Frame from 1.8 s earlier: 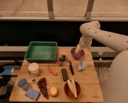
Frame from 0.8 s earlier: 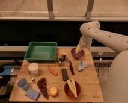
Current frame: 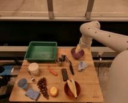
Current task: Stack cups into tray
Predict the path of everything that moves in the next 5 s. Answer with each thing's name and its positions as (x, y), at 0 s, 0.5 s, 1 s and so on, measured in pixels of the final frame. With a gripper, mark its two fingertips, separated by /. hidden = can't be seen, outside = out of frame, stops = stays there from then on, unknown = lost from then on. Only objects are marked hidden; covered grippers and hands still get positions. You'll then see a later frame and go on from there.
robot's right gripper: (78, 52)/(90, 51) (78, 52)/(90, 51) (72, 49)/(83, 47) (64, 52)/(75, 50) (64, 52)/(75, 50) (62, 57)/(71, 55) (59, 59)/(68, 58) (59, 59)/(68, 58) (59, 60)/(68, 59) stops

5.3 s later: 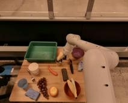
shiny metal cup: (59, 62) (59, 62) (59, 61) (59, 60) (58, 59) (55, 56) (48, 57) (43, 59) (42, 60) (40, 61) (33, 65)
robot's right gripper: (59, 60)/(68, 59) (59, 60)/(67, 60) (62, 61)/(64, 61) (63, 60)/(63, 60) (62, 58)/(63, 58) (61, 54)/(61, 54) (51, 55)/(52, 55) (47, 57)/(48, 57) (48, 58)/(48, 58) (44, 59)/(45, 59) (38, 61)/(39, 61)

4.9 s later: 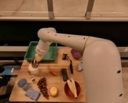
shiny metal cup: (35, 64) (27, 69) (24, 72) (23, 74) (21, 78) (21, 79) (20, 80) (20, 81) (23, 82) stops
robot's right gripper: (40, 60)/(40, 60) (31, 65)/(32, 65) (27, 70)/(27, 69) (27, 70)/(28, 69) (25, 73)/(26, 73) (24, 75)/(25, 74) (22, 78)/(26, 74) (20, 81)/(27, 73) (21, 81)/(28, 73) (21, 79)/(29, 70) (22, 79)/(29, 70)

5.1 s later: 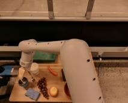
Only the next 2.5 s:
white paper cup: (34, 69) (42, 63) (47, 64) (45, 66) stops
robot's right gripper: (22, 79)/(29, 71) (23, 79)/(30, 71) (22, 79)/(29, 72) (22, 81)/(29, 73) (24, 82)/(30, 75) (27, 80)/(29, 78)

